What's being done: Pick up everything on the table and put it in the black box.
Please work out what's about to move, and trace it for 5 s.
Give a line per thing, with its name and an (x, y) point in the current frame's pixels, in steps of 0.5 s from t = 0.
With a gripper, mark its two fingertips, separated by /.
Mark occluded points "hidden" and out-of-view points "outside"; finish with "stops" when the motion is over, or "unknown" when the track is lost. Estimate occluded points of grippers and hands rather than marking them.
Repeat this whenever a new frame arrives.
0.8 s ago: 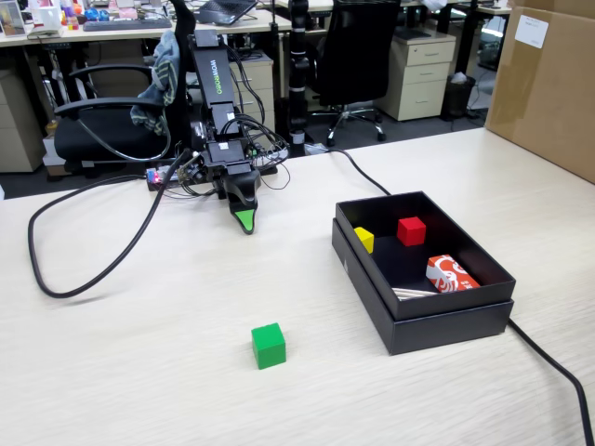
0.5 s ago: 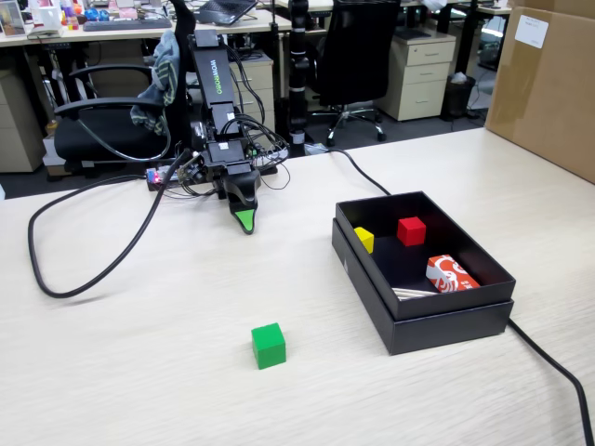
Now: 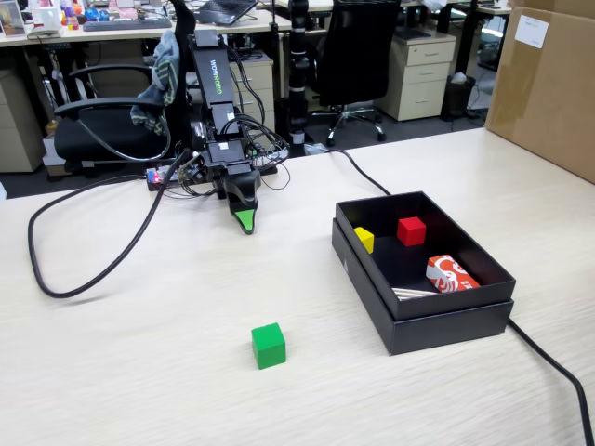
green cube: (269, 346) (269, 346) (269, 346) (269, 346) (269, 346) (269, 346) (265, 333) (273, 276) (304, 242) (345, 238) (379, 243)
black robot gripper: (249, 233)/(250, 207) (248, 214)/(252, 198) (244, 204)/(248, 197) (245, 256)/(247, 264) (257, 308)/(262, 330) (266, 324)/(274, 349) (267, 326)/(273, 345) (277, 281)/(283, 292) (306, 247)/(316, 256) (344, 242)/(360, 249) (374, 240)/(397, 246)

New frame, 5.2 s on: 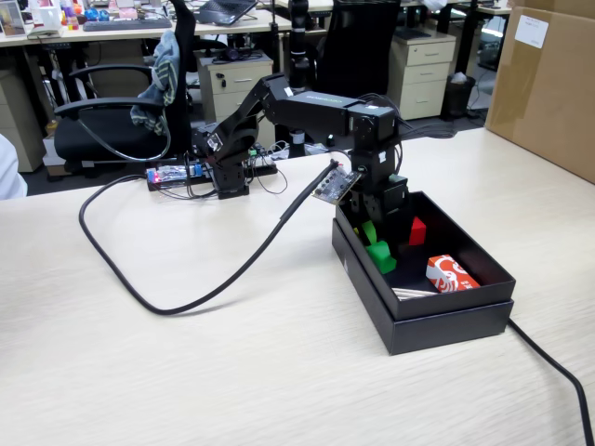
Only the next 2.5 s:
black robot gripper: (374, 246)/(401, 252) (368, 194)/(401, 179) (320, 184)/(345, 160) (257, 205)/(268, 181) (249, 232)/(257, 209) (250, 233)/(258, 204)

